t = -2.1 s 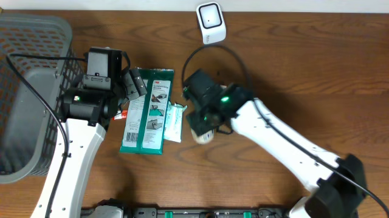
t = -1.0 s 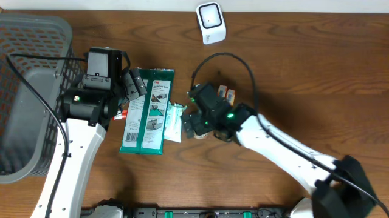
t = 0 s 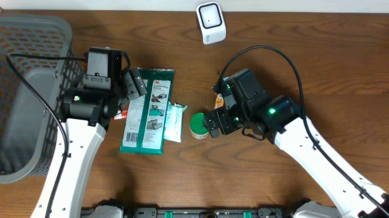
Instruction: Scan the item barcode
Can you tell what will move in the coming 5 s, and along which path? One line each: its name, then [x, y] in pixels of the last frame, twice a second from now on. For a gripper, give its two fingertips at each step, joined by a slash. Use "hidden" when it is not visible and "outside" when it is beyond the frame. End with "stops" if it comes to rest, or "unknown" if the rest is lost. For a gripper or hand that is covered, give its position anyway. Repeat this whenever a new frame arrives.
robot's right gripper: [204, 123]/[231, 112] [203, 124]/[229, 112] [202, 110]/[231, 97] [189, 125]/[214, 113] [190, 135]/[210, 122] [194, 132]/[209, 122] [192, 132]/[212, 122] [196, 133]/[210, 122] [193, 136]/[214, 118] [192, 135]/[217, 124] [191, 131]/[210, 123]

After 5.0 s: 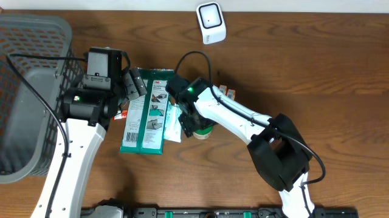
small jar with green lid: [202, 126] [201, 126] [203, 125] [204, 125] [204, 125] [204, 125] [204, 125] [203, 117] [200, 79] [196, 41] [195, 9]
robot's right gripper: [191, 131]/[210, 123] [186, 130]/[209, 116] [194, 124]/[214, 116] [193, 129]/[214, 119] [193, 133]/[213, 123] [195, 133]/[211, 125] [195, 132]/[211, 122] [197, 133]/[211, 123] [186, 107]/[202, 96] [194, 53]/[215, 43] [185, 10]/[204, 4]

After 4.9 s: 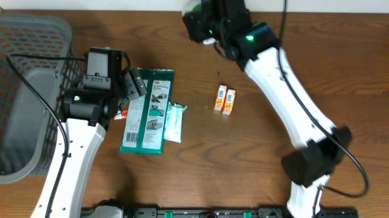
small jar with green lid: [194, 10] [200, 5] [205, 2] hidden [286, 59] [319, 79] [340, 102] [345, 112] [345, 112] hidden [345, 112]
robot's right gripper: [187, 18]/[207, 12] outside [198, 1]/outside [202, 8]/[218, 4] [259, 45]/[282, 40] [308, 76]/[328, 81] [332, 100]/[348, 111] [326, 105]/[349, 123] [339, 76]/[361, 95] [260, 78]/[278, 82] [222, 98]/[237, 100]

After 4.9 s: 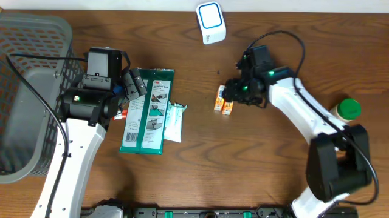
small orange tissue pack: [229, 102] [229, 102] [229, 102] [234, 104] [267, 104] [270, 110] [258, 112] [254, 112] stops
robot's right gripper: [223, 95]/[239, 97] [225, 98]/[237, 99] [226, 99]/[235, 100] [232, 100]/[234, 101] [272, 99]/[275, 100] [272, 107]/[275, 108] [248, 110]/[265, 110] [254, 108]/[270, 111] [261, 106]/[271, 109] [258, 110]/[263, 111] [257, 109]/[261, 110]

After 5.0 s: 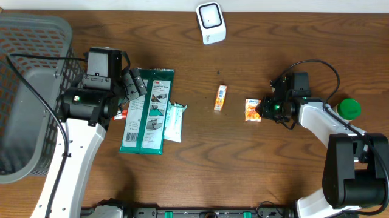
small orange tissue pack: [253, 110] [253, 110] [253, 110] [252, 110] [252, 109] [263, 101] hidden hidden hidden hidden [215, 8]
robot's right gripper: [257, 109]/[261, 110] [256, 109]/[261, 110] [256, 109]/[261, 110] [256, 109]/[261, 110] [256, 108]/[256, 108] [269, 98]/[269, 98] [269, 69]/[269, 69] [277, 13]/[277, 13] outside [228, 1]/[228, 1] [218, 10]/[218, 10]

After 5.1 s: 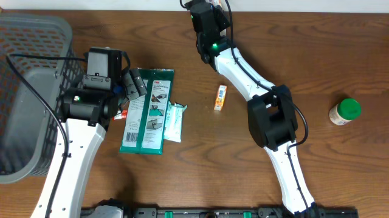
small orange tissue pack: [215, 8] hidden [225, 67] [225, 67] [225, 67] [225, 67] [225, 67] [225, 67] [233, 70] [304, 92] [308, 108]
robot's right gripper: [217, 10]/[217, 10] [221, 18]/[221, 18] [272, 16]/[272, 16] [329, 63]/[329, 63] [318, 94]/[318, 94] [281, 78]/[298, 83] [225, 63]/[240, 61] [222, 59]/[235, 57] [239, 68]/[239, 68] [308, 90]/[308, 90] [286, 84]/[313, 90]

